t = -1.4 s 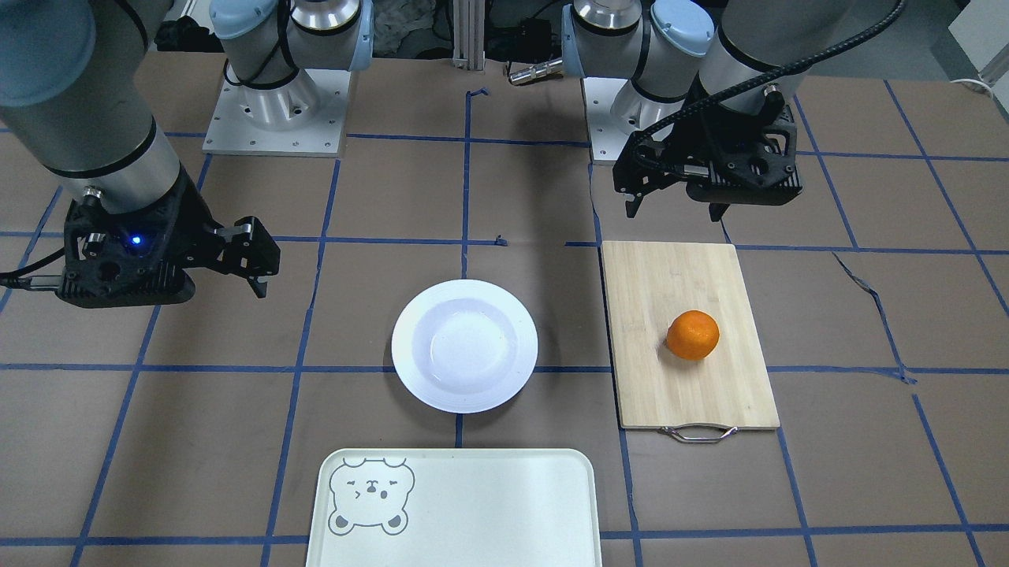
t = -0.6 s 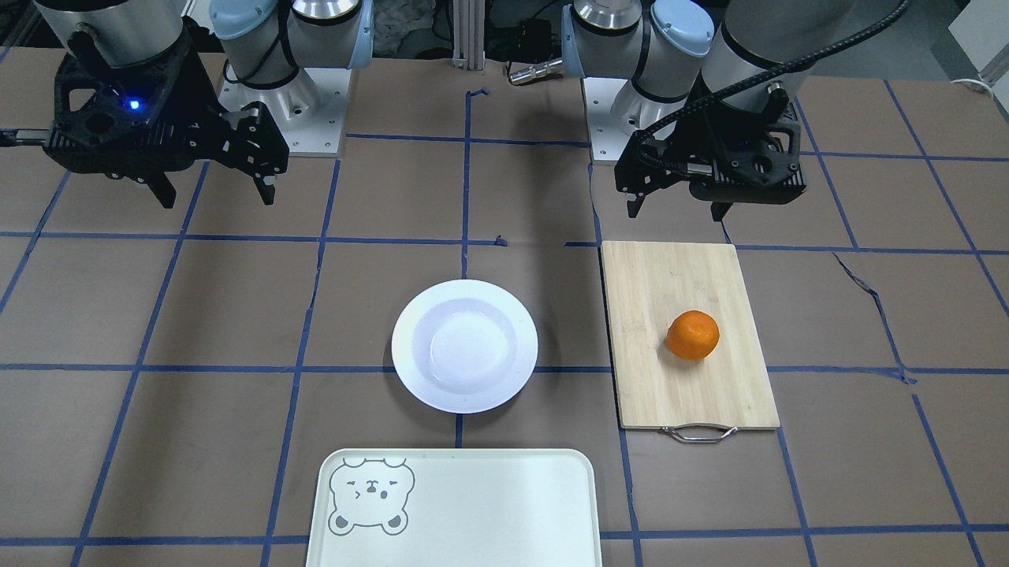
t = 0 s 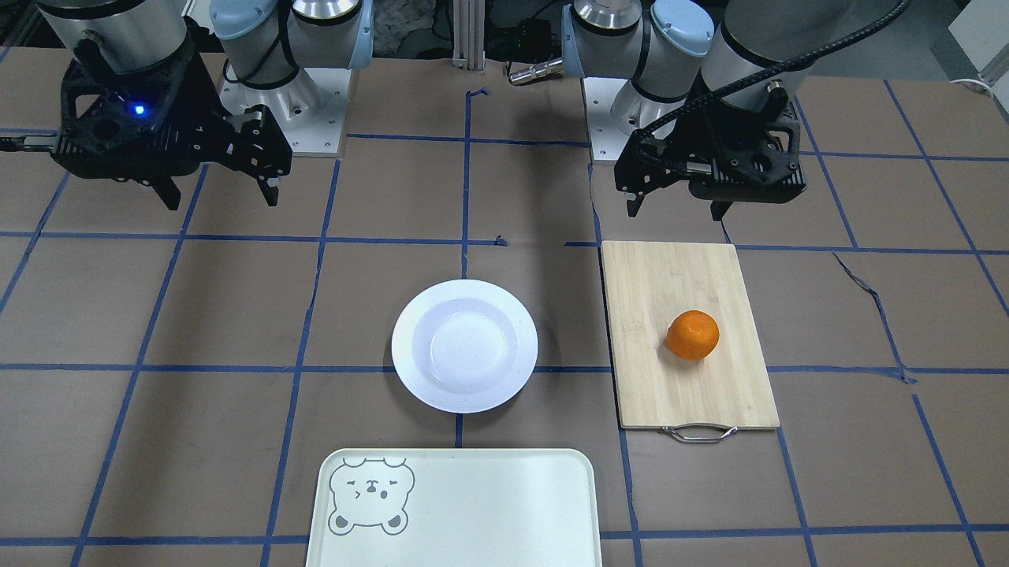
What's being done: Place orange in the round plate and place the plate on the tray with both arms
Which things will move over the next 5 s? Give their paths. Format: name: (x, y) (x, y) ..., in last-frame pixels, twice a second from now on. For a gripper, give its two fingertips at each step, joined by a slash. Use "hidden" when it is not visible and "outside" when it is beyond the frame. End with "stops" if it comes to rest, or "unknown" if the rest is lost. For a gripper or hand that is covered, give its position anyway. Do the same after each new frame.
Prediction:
orange: (692, 335) (692, 335) (692, 335) (692, 335) (692, 335) (692, 335) (689, 335) (630, 333) (571, 331) (518, 330) (483, 336)
robot's left gripper: (710, 215)/(634, 211) (709, 214)/(633, 211) (709, 215)/(633, 212) (725, 227)/(652, 228) (737, 286)/(674, 288) (721, 324)/(665, 323) (719, 332)/(667, 331) (711, 339)/(668, 337) (631, 340)/(588, 338) (537, 322)/(494, 322) (500, 332)/(460, 331)
robot's right gripper: (270, 199)/(181, 202) (271, 208)/(183, 211) (271, 212)/(183, 214) (271, 212)/(183, 215) (265, 213)/(176, 215) (260, 215)/(172, 217) stops

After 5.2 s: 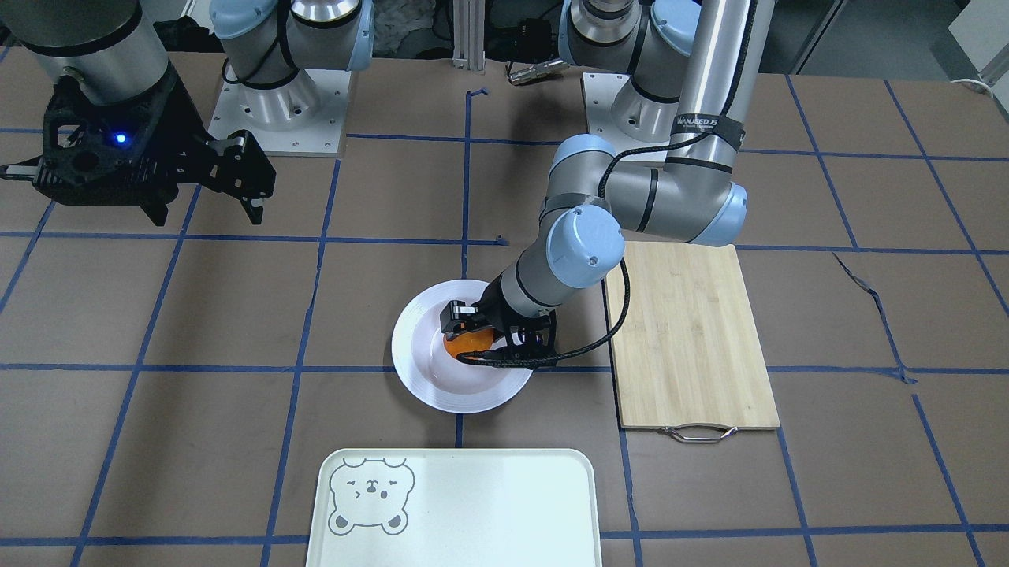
robot's left gripper: (491, 335)/(451, 334) (510, 339)/(454, 338) (564, 276)/(496, 277) (616, 198)/(541, 197) (649, 205)/(576, 204) (670, 200)/(596, 200) stops
robot's right gripper: (255, 218)/(168, 219) (258, 219)/(172, 220) (299, 247)/(224, 254) (340, 289)/(285, 301) (381, 316)/(339, 334) (411, 307)/(377, 331) (417, 307)/(386, 332) (422, 308)/(393, 330) (436, 302)/(408, 323) (444, 300)/(419, 318) (445, 304)/(435, 310)

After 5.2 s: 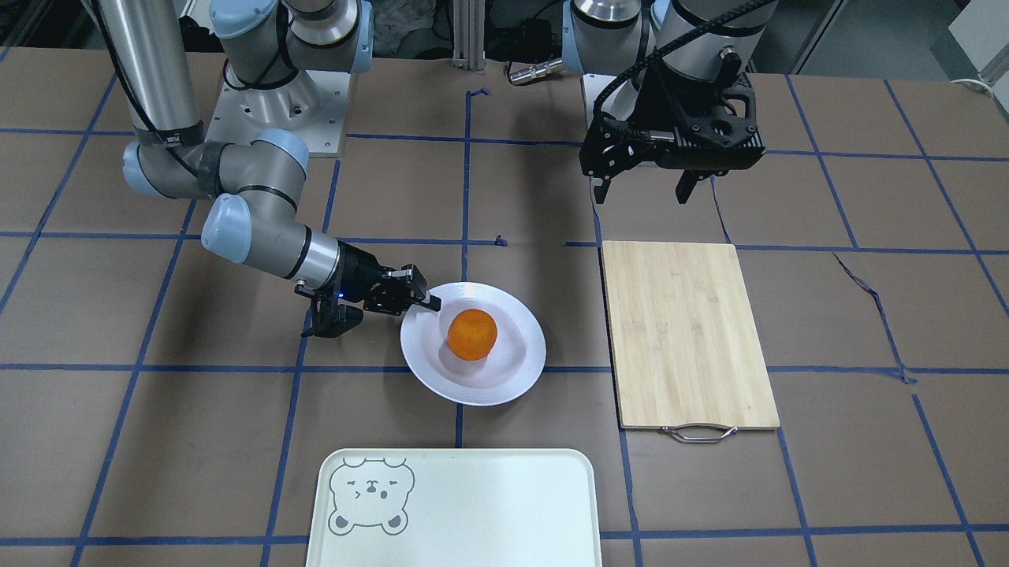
orange: (471, 334) (480, 344) (489, 353) (490, 398) (488, 456) (485, 503) (483, 505) (482, 509) (485, 519) (476, 514) (456, 496)
round white plate: (473, 343) (469, 344) (465, 345) (459, 391) (452, 453) (446, 506) (448, 515) (450, 523) stops
robot's right gripper: (441, 305)/(434, 309) (436, 302)/(433, 303) (438, 296)/(436, 297) (434, 302)/(432, 303) (416, 369)/(414, 370) (411, 456)/(409, 456) (413, 475)/(411, 476) (416, 477)/(414, 477) (418, 473)/(416, 473) (401, 479)/(392, 480) (314, 492)/(281, 490)

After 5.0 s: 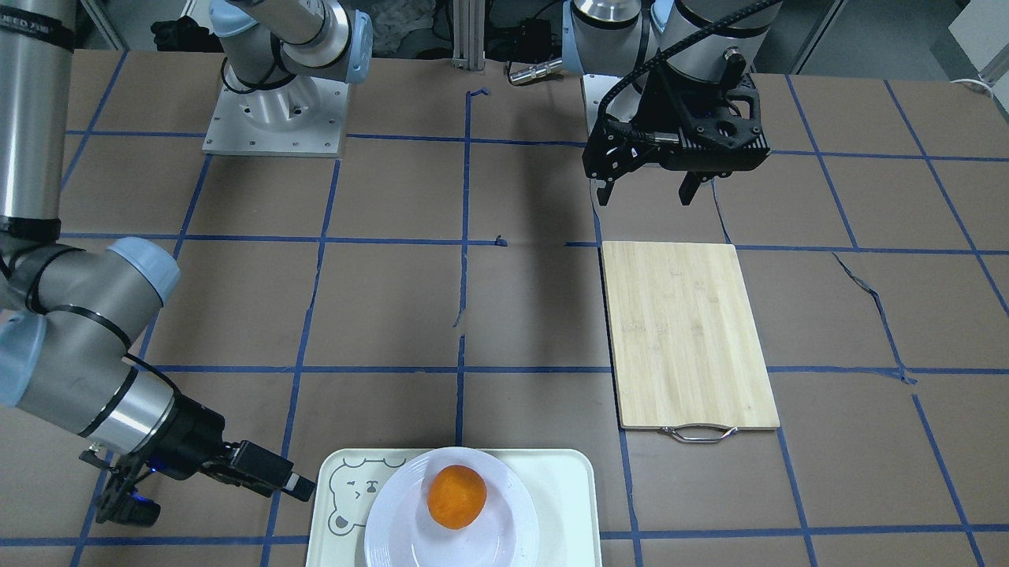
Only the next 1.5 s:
robot's right gripper: (320, 496)/(290, 494) (278, 384)/(219, 377) (295, 246)/(214, 238) (295, 219)/(214, 211)

